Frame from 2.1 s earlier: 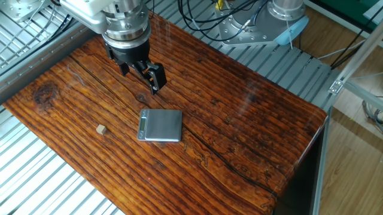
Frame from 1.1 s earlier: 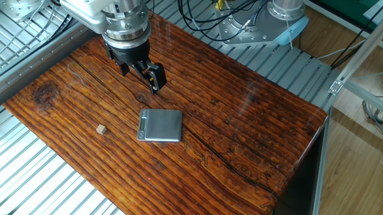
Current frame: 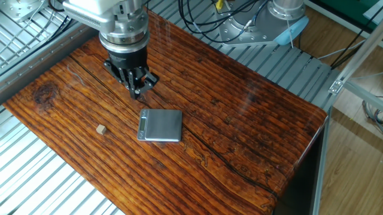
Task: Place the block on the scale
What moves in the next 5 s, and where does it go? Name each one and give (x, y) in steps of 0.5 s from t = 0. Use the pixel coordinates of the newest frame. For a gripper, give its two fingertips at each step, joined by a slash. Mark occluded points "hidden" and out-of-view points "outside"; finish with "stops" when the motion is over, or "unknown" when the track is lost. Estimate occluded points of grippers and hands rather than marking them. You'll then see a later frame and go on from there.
gripper: (135, 94)/(135, 94) (136, 99)/(136, 98) (143, 102)/(143, 102) (152, 97)/(151, 97) (159, 96)/(159, 96) (162, 92)/(161, 92) (148, 106)/(146, 105) (119, 111)/(117, 111) (109, 116)/(105, 116) (109, 116)/(97, 113) (103, 128)/(92, 124)

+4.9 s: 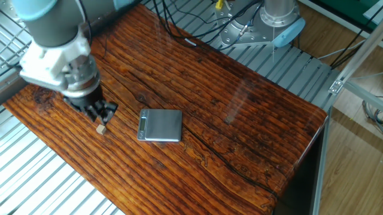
small wooden block: (101, 130) (101, 130) (101, 130) (101, 130) (102, 130) (102, 128) (111, 124) (133, 119) (149, 119) (156, 121) (158, 123)
gripper: (106, 122)/(95, 119) (102, 130)/(91, 126) (103, 130)/(93, 125) (105, 130)/(95, 125) (105, 131)/(97, 127) (103, 129)/(101, 128) (111, 124)/(109, 123) (133, 118)/(132, 117) (151, 117)/(151, 117) (157, 119)/(155, 118) (160, 123)/(158, 121)

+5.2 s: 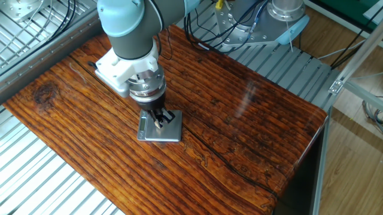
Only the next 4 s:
gripper: (161, 124)/(157, 121) (164, 125)/(156, 118) (165, 125)/(155, 117) (156, 122)/(153, 120) (138, 122)/(138, 122) (110, 117)/(110, 117) (101, 115)/(100, 115) stops

